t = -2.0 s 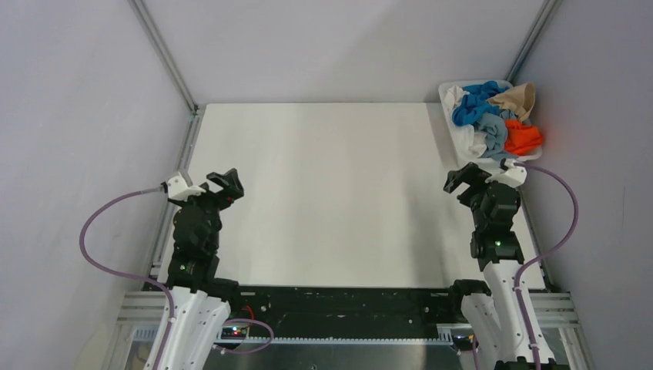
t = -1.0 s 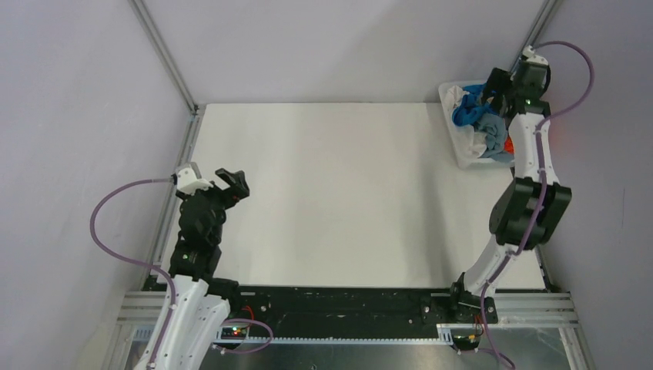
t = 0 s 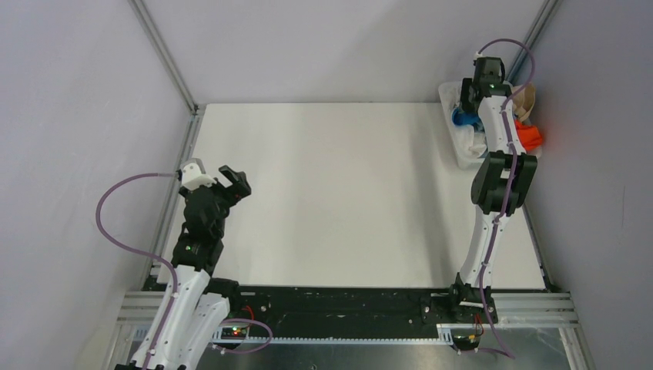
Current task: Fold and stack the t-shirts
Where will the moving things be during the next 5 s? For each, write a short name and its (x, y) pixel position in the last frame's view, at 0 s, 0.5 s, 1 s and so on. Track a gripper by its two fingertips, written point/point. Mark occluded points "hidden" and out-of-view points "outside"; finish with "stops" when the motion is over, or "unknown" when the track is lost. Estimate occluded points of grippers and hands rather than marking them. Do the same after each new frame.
blue t-shirt: (475, 105) (474, 106) (484, 91) (507, 67) (508, 55) (428, 118) (348, 182) (350, 214) stops
robot's left gripper: (215, 185)/(242, 172) (215, 186)/(241, 173) (214, 186)/(240, 173) (213, 187)/(239, 173) (215, 187)/(241, 174) (213, 185)/(239, 172) (212, 186)/(235, 170) (249, 216)/(270, 202) (265, 238)/(289, 227) (272, 235)/(299, 230) (285, 230)/(285, 230)
robot's right gripper: (467, 111)/(483, 111) (475, 113)/(475, 113) (502, 69)/(502, 69) (548, 12)/(548, 12) outside outside (380, 67)/(380, 67) (415, 183)/(439, 193) (406, 182)/(435, 187) (401, 190)/(430, 194) (398, 186)/(426, 190)

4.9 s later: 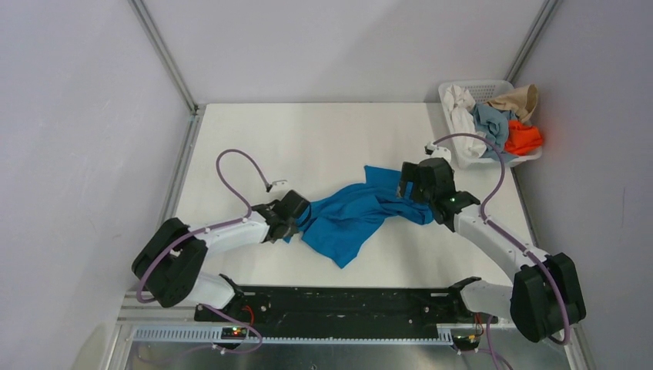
blue t-shirt: (352, 214) (357, 216) (358, 216) (356, 214) (337, 189) (402, 210) (342, 222) (340, 217) (342, 210) (342, 207) (344, 186)
robot's left gripper: (286, 230)/(286, 230) (275, 232)/(275, 232) (274, 225)/(274, 225) (271, 218)/(271, 218) (243, 177)/(243, 177) (175, 180)/(175, 180) (231, 110)/(231, 110) (251, 164)/(277, 160) (253, 171)/(280, 162) (264, 215)/(289, 206) (264, 205)/(287, 193)
robot's right gripper: (400, 187)/(428, 191) (370, 167)/(396, 162) (358, 172)/(374, 165) (380, 170)/(380, 170) (434, 115)/(434, 115) (537, 118)/(537, 118) (446, 87)/(446, 87) (368, 148)/(393, 144) (384, 142)/(412, 147) (392, 208)/(417, 217) (389, 171)/(412, 181)

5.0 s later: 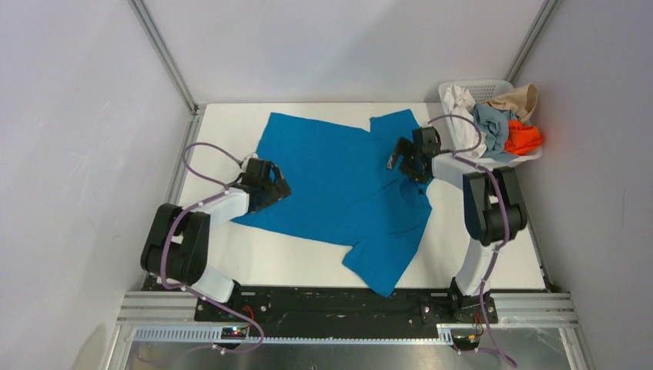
blue t-shirt: (344, 186) (342, 179) (342, 179) (342, 179) (342, 179) (340, 184) (338, 187) (334, 196) (332, 197) (330, 190) (331, 184)
robot's left gripper: (264, 205)/(287, 192) (248, 203)/(272, 188) (217, 238)/(235, 215) (229, 217)/(238, 206) (240, 210)/(240, 210) (239, 226)/(239, 226) (236, 231)/(236, 231) (225, 233)/(225, 233) (228, 237)/(228, 237) (229, 221)/(229, 221) (230, 210)/(230, 210)
robot's right gripper: (389, 167)/(411, 178) (387, 158)/(413, 164) (379, 214)/(407, 215) (380, 213)/(408, 214) (381, 211)/(409, 213) (369, 252)/(392, 247) (381, 273)/(392, 269) (396, 288)/(396, 288) (394, 268)/(394, 268) (396, 222)/(396, 222) (394, 195)/(394, 195)

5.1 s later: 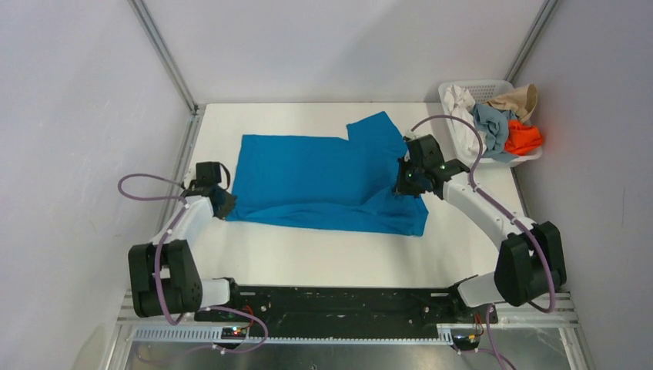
blue t-shirt: (332, 183) (333, 177) (333, 177) (332, 177) (331, 175) (331, 176) (338, 187) (346, 208) stops
robot's left gripper: (230, 209)/(230, 209) (220, 211)/(236, 190) (221, 189)/(238, 166) (245, 208)/(266, 191) (244, 210)/(266, 193) (248, 204)/(270, 187) (241, 215)/(259, 196) (248, 239)/(263, 218) (251, 247)/(263, 226) (251, 251)/(264, 229) (236, 189)/(257, 168)
robot's right gripper: (395, 191)/(395, 191) (392, 169)/(394, 169) (379, 172)/(406, 175) (351, 191)/(376, 193) (331, 156)/(354, 160) (365, 179)/(389, 185) (386, 197)/(408, 208) (400, 230)/(422, 243) (405, 239)/(429, 252) (409, 225)/(432, 240) (411, 168)/(437, 179)

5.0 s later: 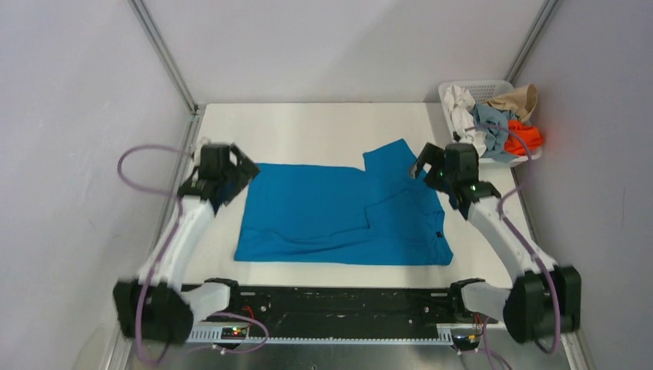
blue t-shirt: (346, 212) (346, 212) (346, 212) (346, 212) (346, 212) (346, 212) (346, 212) (345, 214) (344, 219) (343, 228) (343, 229)
robot's left gripper: (237, 190)/(257, 170) (241, 165)/(261, 150) (259, 161)/(273, 150) (266, 167)/(277, 161) (268, 169)/(272, 167) (271, 165)/(271, 165) (271, 165)/(271, 165) (271, 167)/(271, 167) (271, 185)/(271, 185) (265, 194)/(265, 194) (261, 195)/(262, 195)
robot's right gripper: (411, 168)/(437, 180) (411, 149)/(435, 161) (404, 148)/(426, 159) (396, 143)/(419, 153) (391, 143)/(415, 150) (387, 133)/(410, 138) (396, 144)/(405, 145) (399, 157)/(399, 157) (397, 185)/(397, 185) (420, 213)/(420, 213) (424, 218)/(424, 218)

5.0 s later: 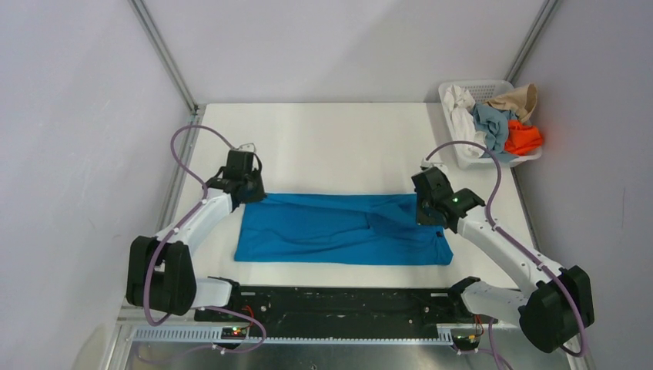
blue t-shirt: (343, 229) (343, 229) (342, 229) (340, 231) (332, 232) (331, 232) (333, 225) (333, 210) (334, 199) stops
robot's left gripper: (261, 195)/(262, 195) (237, 222)/(261, 211) (267, 201)/(292, 189) (271, 222)/(296, 211) (245, 232)/(268, 216) (227, 238)/(248, 218) (267, 221)/(293, 211) (284, 224)/(309, 215) (329, 230)/(351, 218) (330, 231)/(353, 222) (289, 262)/(314, 257)
robot's right gripper: (424, 218)/(424, 218) (416, 251)/(439, 255) (387, 215)/(412, 225) (377, 217)/(402, 226) (365, 245)/(391, 248) (368, 259)/(395, 258) (384, 238)/(407, 252) (385, 174)/(405, 189) (341, 126)/(361, 136) (346, 115)/(368, 124) (363, 211)/(390, 212)

